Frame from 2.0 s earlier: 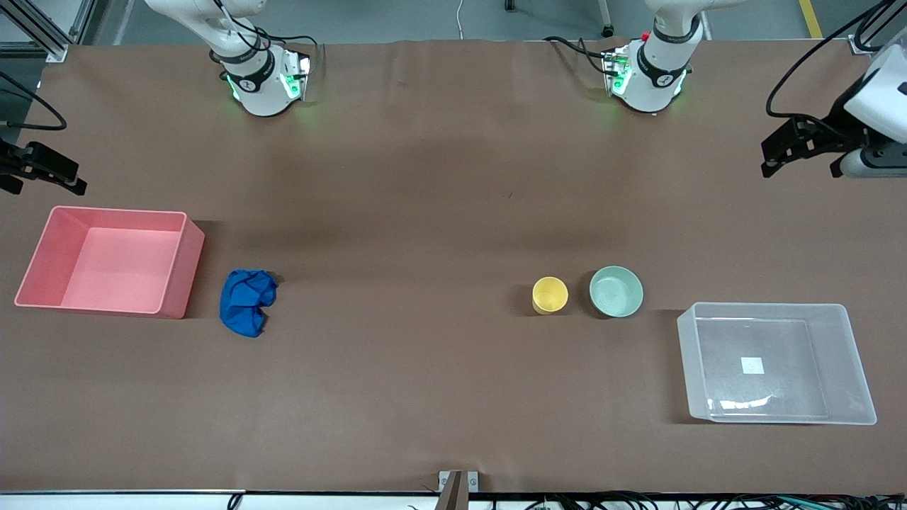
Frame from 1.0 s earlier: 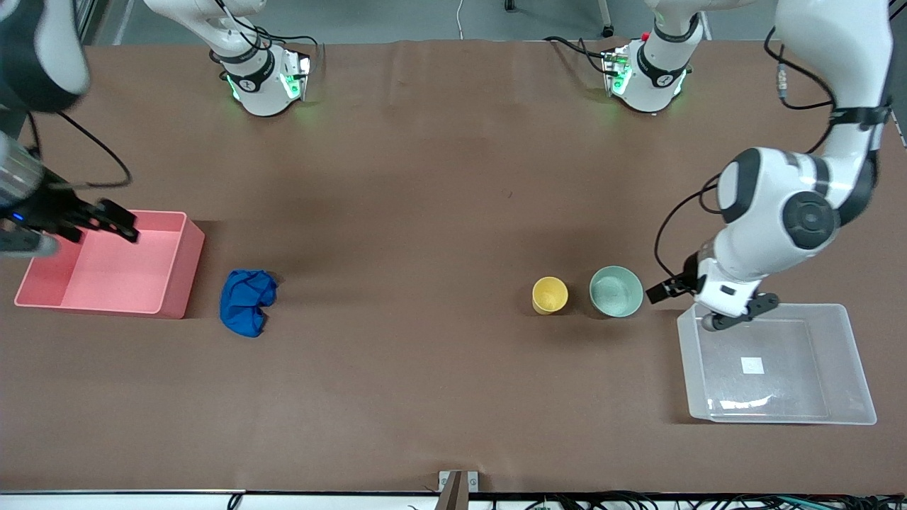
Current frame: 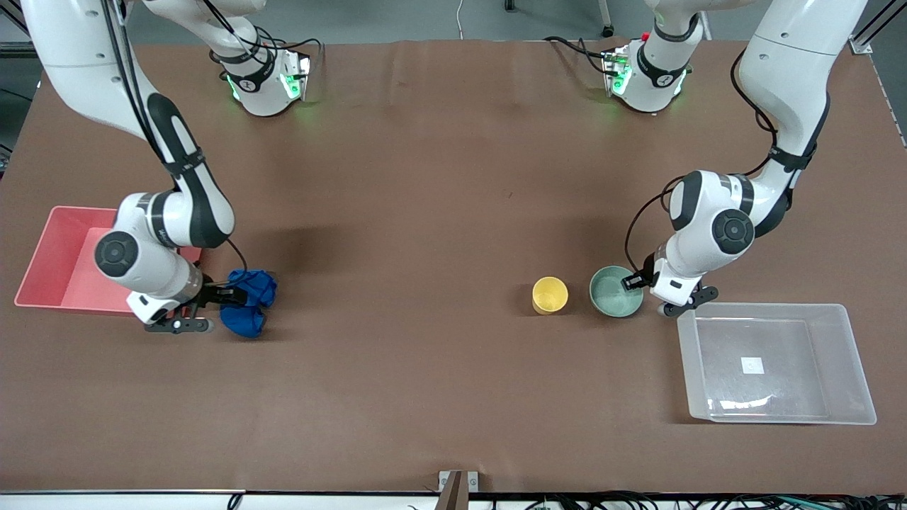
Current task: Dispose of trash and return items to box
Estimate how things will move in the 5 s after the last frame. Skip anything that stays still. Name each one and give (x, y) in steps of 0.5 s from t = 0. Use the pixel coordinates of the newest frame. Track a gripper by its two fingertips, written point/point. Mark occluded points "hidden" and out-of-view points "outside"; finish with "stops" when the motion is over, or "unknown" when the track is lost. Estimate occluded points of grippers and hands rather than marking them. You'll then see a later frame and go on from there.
crumpled blue cloth: (248, 302) (248, 300) (219, 290) (146, 268) (115, 266) (138, 282) stops
green bowl: (616, 292) (643, 300) (696, 316) (750, 341) (738, 349) (737, 345) (731, 344) stops
robot's left gripper: (625, 287)/(641, 281) (640, 296)/(641, 295) (729, 310)/(730, 310) (776, 342)/(777, 342) (758, 348)/(759, 347) (754, 340)/(756, 340) (745, 343)/(761, 341) (732, 337)/(775, 333) (647, 311)/(688, 305) (562, 293)/(600, 284) (555, 293)/(579, 287)
robot's right gripper: (205, 304)/(241, 303) (227, 301)/(244, 301) (219, 291)/(222, 291) (112, 256)/(115, 256) (95, 264)/(98, 264) (88, 277)/(115, 277) (33, 283)/(82, 282) (35, 249)/(89, 250) (36, 185)/(95, 185) (11, 169)/(75, 169) (25, 174)/(87, 174)

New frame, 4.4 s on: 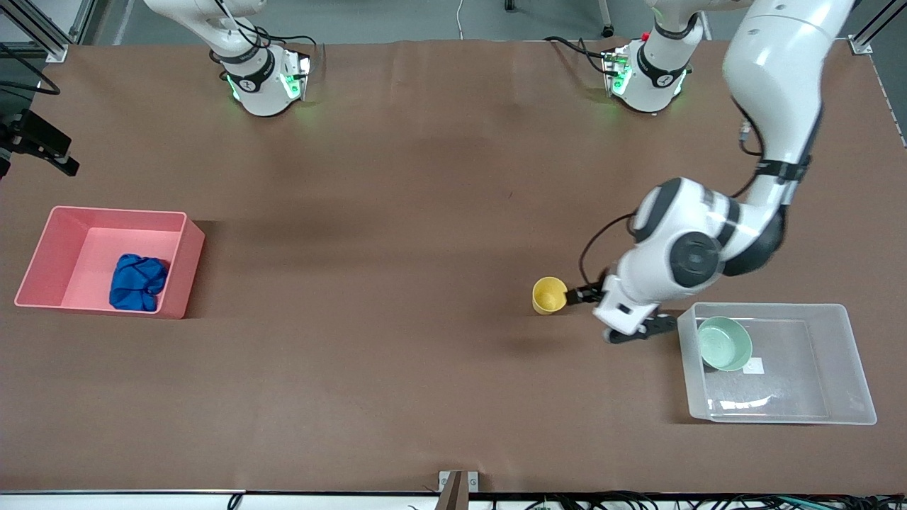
yellow cup: (550, 295) (550, 295) (568, 301) (587, 307) (702, 326) (737, 341) (742, 347) (731, 347) stops
robot's left gripper: (576, 299)/(614, 290) (556, 292)/(584, 285) (553, 293)/(563, 290) (597, 304)/(598, 304) (720, 325)/(721, 325) (770, 340)/(771, 340) (754, 344)/(755, 344) (741, 344)/(753, 341) (782, 352)/(826, 342) (809, 286)/(870, 278) (773, 215)/(838, 212)
robot's right gripper: (9, 170)/(74, 171) (24, 172)/(85, 173) (23, 176)/(85, 177) stops

